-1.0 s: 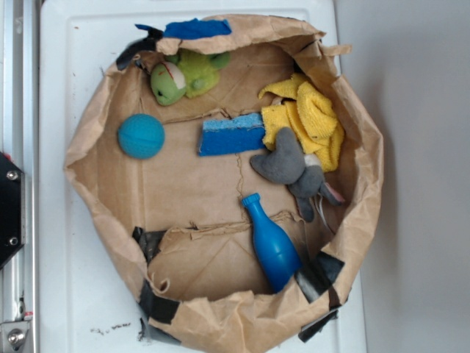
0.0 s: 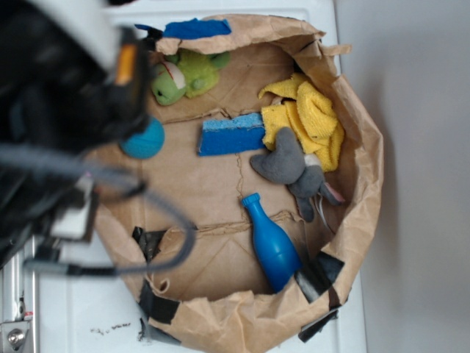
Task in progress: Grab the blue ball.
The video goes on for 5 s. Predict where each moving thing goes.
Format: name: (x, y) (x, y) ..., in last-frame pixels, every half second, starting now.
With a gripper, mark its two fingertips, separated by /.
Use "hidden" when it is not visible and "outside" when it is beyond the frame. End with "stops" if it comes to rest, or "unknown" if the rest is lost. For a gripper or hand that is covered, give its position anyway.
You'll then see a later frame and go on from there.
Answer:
black robot gripper: (82, 210)/(132, 99) (97, 183)/(149, 83) (112, 156)/(166, 66) (177, 182)/(214, 96) (226, 184)/(257, 107) (174, 172)/(203, 100) (126, 171)/(160, 107) (129, 164)/(161, 104) (142, 162)/(170, 103) (150, 165)/(176, 108) (154, 168)/(179, 112)

